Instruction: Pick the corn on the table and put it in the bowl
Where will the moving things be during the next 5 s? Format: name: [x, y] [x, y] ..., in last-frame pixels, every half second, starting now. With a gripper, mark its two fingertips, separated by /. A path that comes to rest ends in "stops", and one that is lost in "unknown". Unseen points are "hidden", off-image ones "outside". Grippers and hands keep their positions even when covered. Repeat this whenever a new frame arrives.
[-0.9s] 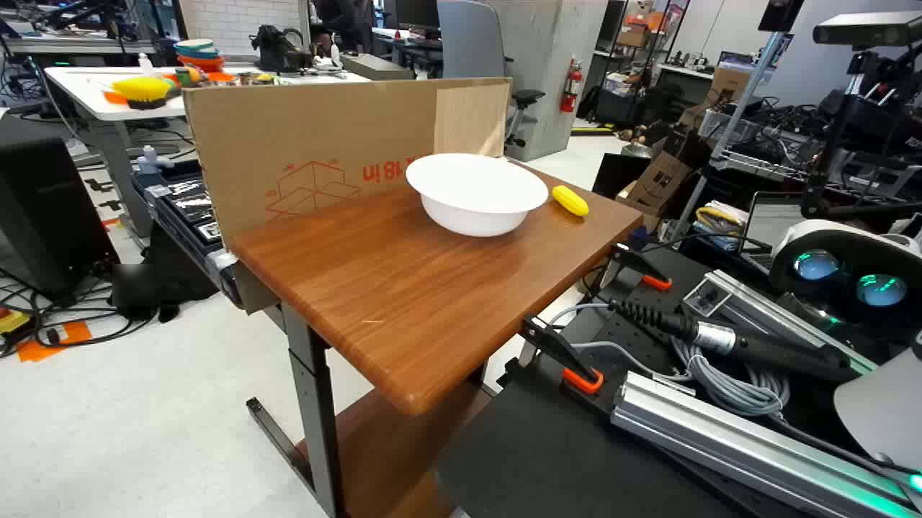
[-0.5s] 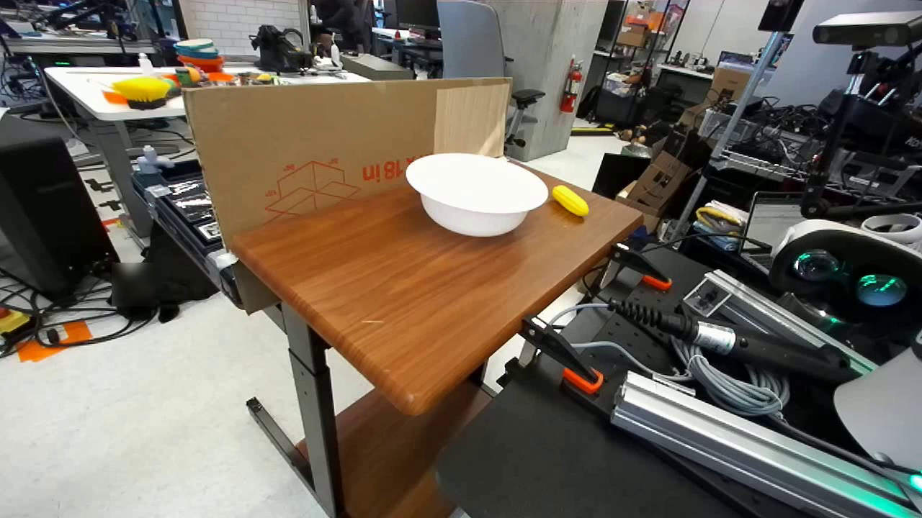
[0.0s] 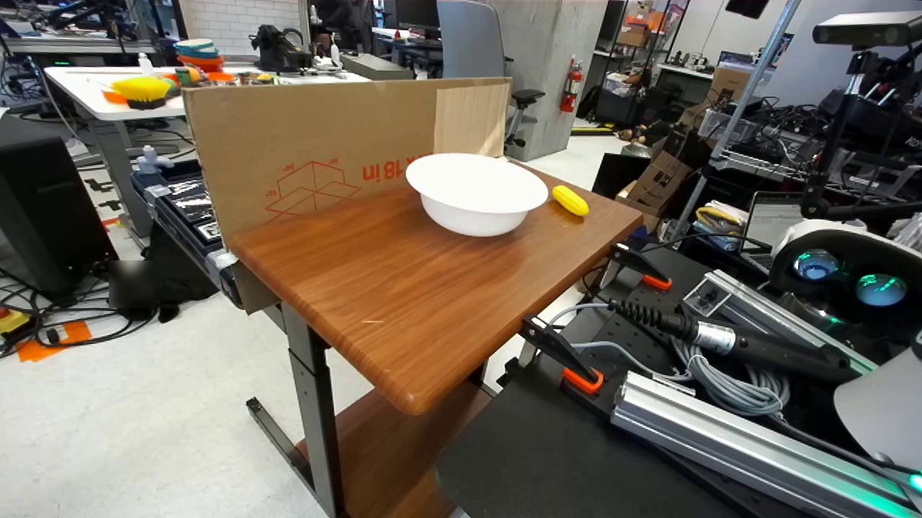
yellow toy corn: [571, 200] [571, 200] [571, 200] [571, 200] [571, 200] [571, 200] [571, 200] [575, 199] [578, 196] [576, 189] [546, 138]
gripper: [750, 16]/[736, 13] [660, 6]/outside [623, 61]/[594, 47] [614, 97]/[584, 89] [605, 124]/[575, 125] [616, 154]/[587, 164] [600, 172]/[570, 185] [596, 182]/[568, 196] [591, 192]/[578, 198] [584, 187]/[576, 191] [552, 134]/[543, 138]

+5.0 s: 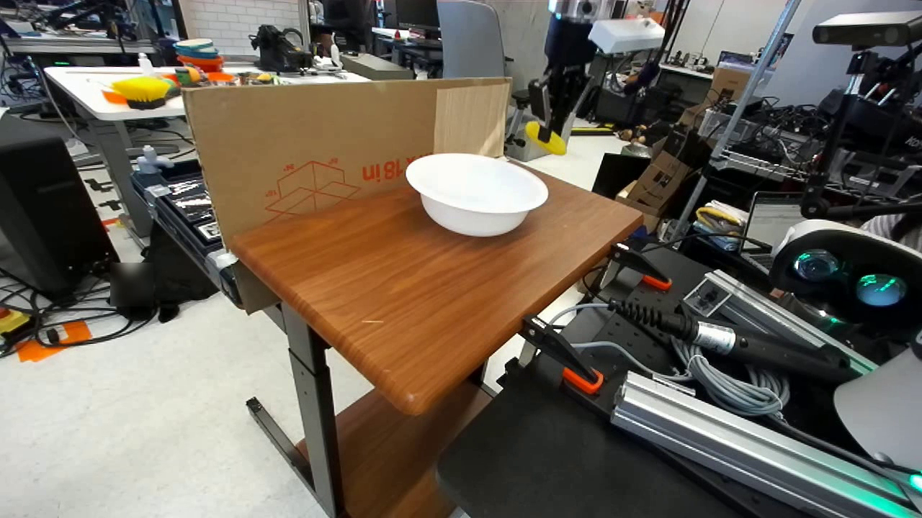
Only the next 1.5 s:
yellow toy corn: [546, 138] [518, 115] [518, 128] [500, 148]
gripper: [552, 134]/[543, 138] [522, 102]/[513, 105] [527, 127]/[518, 130] [508, 149]/[498, 152]

